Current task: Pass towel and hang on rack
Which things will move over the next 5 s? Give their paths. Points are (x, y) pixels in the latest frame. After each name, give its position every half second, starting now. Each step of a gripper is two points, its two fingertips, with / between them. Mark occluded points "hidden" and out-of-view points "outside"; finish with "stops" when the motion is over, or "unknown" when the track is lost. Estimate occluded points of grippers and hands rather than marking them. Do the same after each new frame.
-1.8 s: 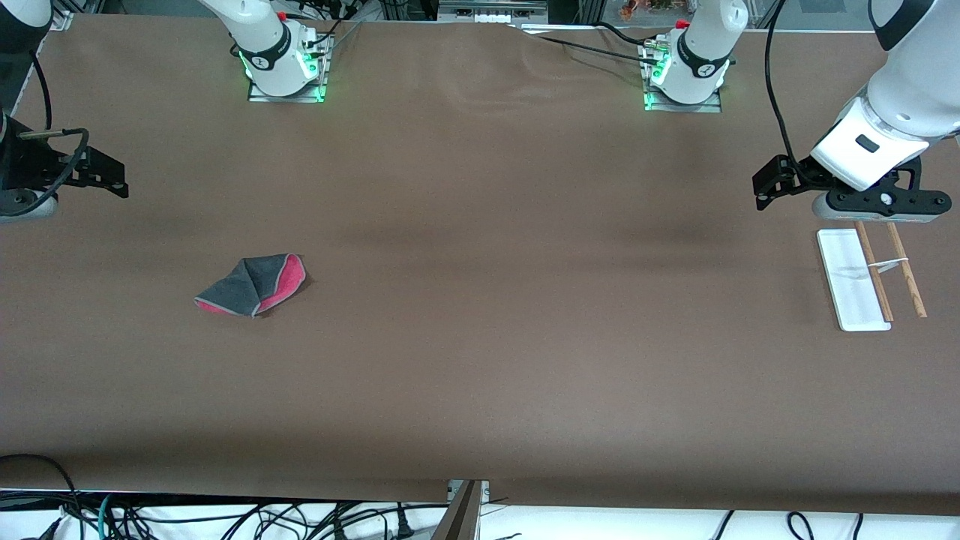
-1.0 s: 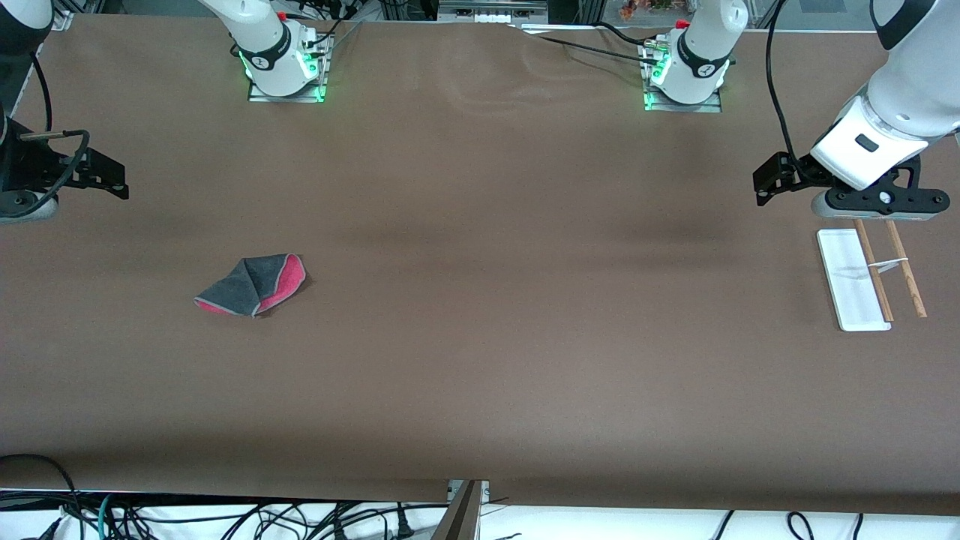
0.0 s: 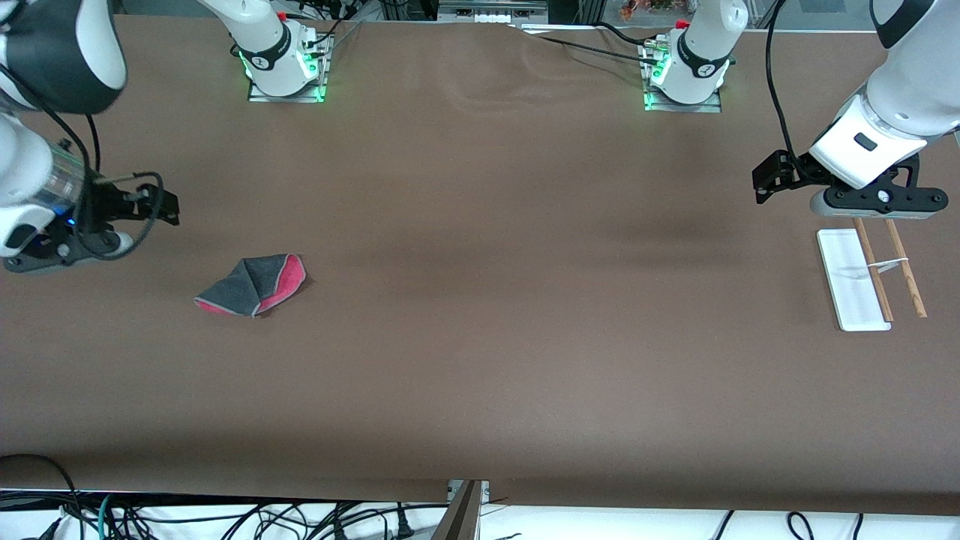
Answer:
grey and pink towel: (255, 285) (255, 285) (255, 285) (255, 285) (255, 285) (255, 285) (256, 285) (266, 288) (332, 289) (396, 271) (460, 243)
robot's left gripper: (760, 197)/(822, 200) (761, 196)/(822, 198) (761, 195)/(822, 198) (761, 195)/(822, 197) (761, 195)/(822, 197) (761, 195)/(822, 197) (761, 194)/(822, 197) (763, 195)/(824, 197) (761, 194)/(822, 197) (722, 197)/(779, 203) (657, 230)/(706, 242)
robot's right gripper: (114, 232)/(173, 219) (187, 272)/(240, 256) (245, 306)/(291, 302) (262, 298)/(304, 300) (282, 287)/(321, 290) (292, 282)/(318, 283) (297, 277)/(298, 277) (288, 281)/(288, 281) (300, 256)/(301, 256) (372, 222)/(372, 221) (458, 194)/(459, 194)

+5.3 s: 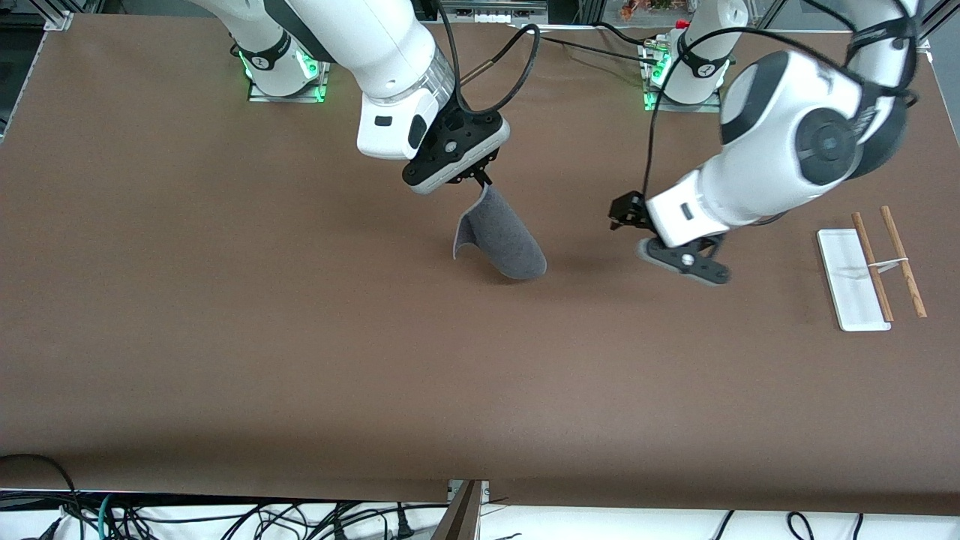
grey and pink towel: (499, 235) (483, 234) (482, 232) (484, 229) (488, 226) (488, 222) (509, 254) (529, 283) (543, 289) (616, 296) (726, 300)
robot's left gripper: (615, 224)/(662, 243) (578, 224)/(611, 259) (550, 236)/(568, 278) (522, 234)/(535, 278) (510, 234)/(519, 273) (505, 249)/(506, 254) (508, 253)/(508, 254) (509, 256)/(509, 258) (539, 269)/(539, 271) (626, 277)/(626, 278) (748, 284)/(749, 285)
robot's right gripper: (484, 184)/(485, 183) (486, 181)/(487, 181) (491, 177)/(491, 176) (492, 176)/(492, 175) (494, 173)/(495, 173) (497, 170)/(498, 169) (496, 171)/(499, 169) (474, 181)/(515, 153) (429, 194)/(483, 162) (327, 223)/(384, 205) (186, 234)/(249, 233)

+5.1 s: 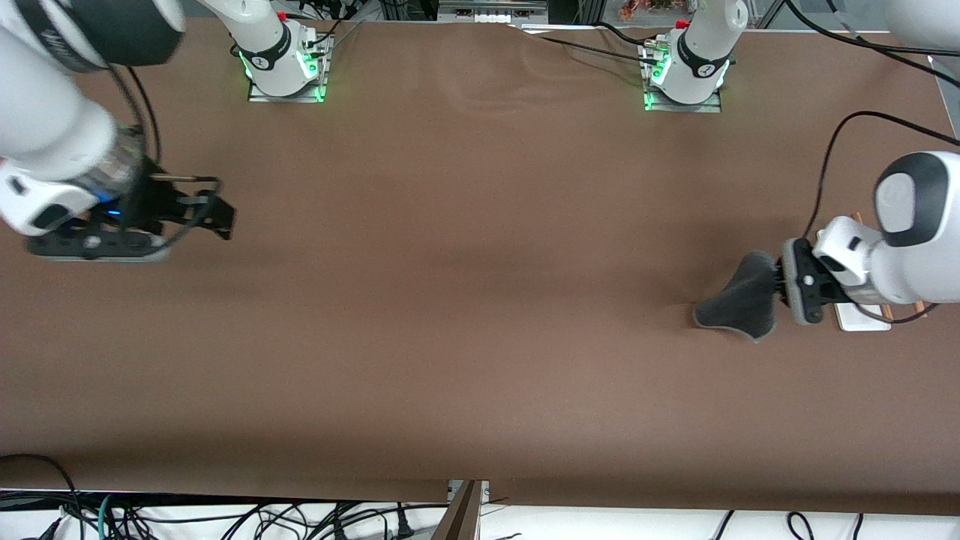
grey and pink towel: (742, 300) (817, 291) (881, 273) stops
robot's left gripper: (764, 283)/(764, 285) (856, 272)/(856, 274) (933, 256)/(933, 257) (952, 256)/(953, 257) (934, 258)/(935, 262) (927, 250)/(943, 282) outside outside (905, 215)/(947, 253) (822, 191)/(876, 217) (816, 200)/(879, 211)
robot's right gripper: (166, 232)/(228, 234) (79, 208)/(146, 212) (56, 188)/(123, 190) (69, 185)/(134, 186) (53, 179)/(120, 181) (54, 181)/(120, 181) stops

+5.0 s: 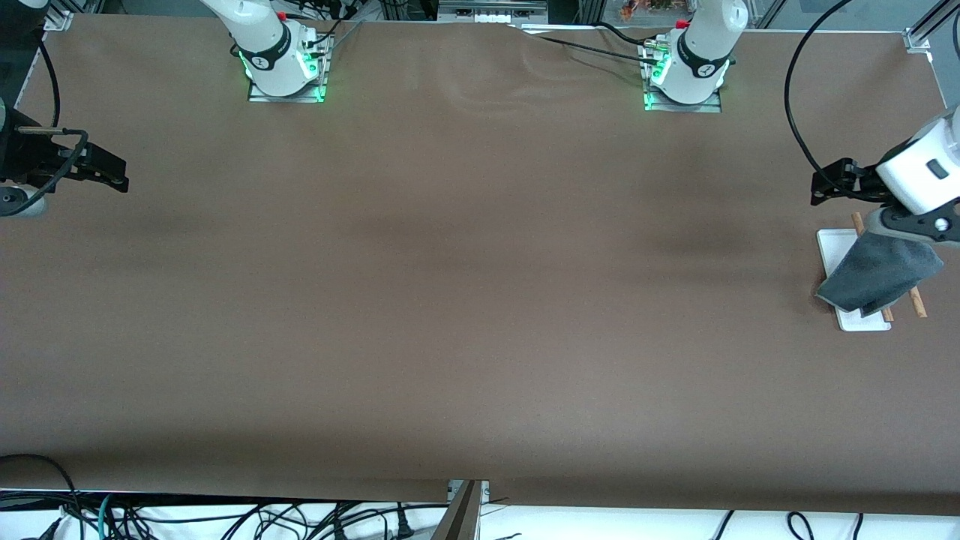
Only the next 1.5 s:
robot's left gripper: (816, 200)/(878, 211) (805, 182)/(865, 186) (808, 183)/(868, 186) (812, 187)/(872, 190)

